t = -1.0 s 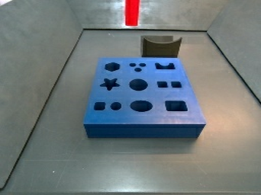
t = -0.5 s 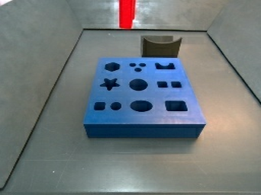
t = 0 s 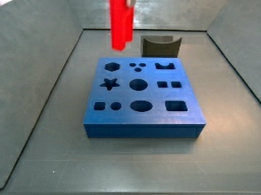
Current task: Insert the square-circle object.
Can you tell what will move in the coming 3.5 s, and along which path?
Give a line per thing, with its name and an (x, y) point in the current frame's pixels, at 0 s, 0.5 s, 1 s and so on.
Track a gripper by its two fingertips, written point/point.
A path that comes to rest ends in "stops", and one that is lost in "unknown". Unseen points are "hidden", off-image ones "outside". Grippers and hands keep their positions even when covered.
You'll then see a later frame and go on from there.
red square-circle peg: (122, 17) (117, 37) (115, 50) (111, 58) (106, 73) (105, 83) (103, 91) (101, 97)
gripper: (133, 4)/(112, 1) (124, 34)/(109, 28) (118, 48)/(110, 39) (109, 59)/(109, 49) (97, 78)/(101, 65) (103, 85)/(106, 73) (98, 97)/(101, 84) (103, 108)/(106, 95)

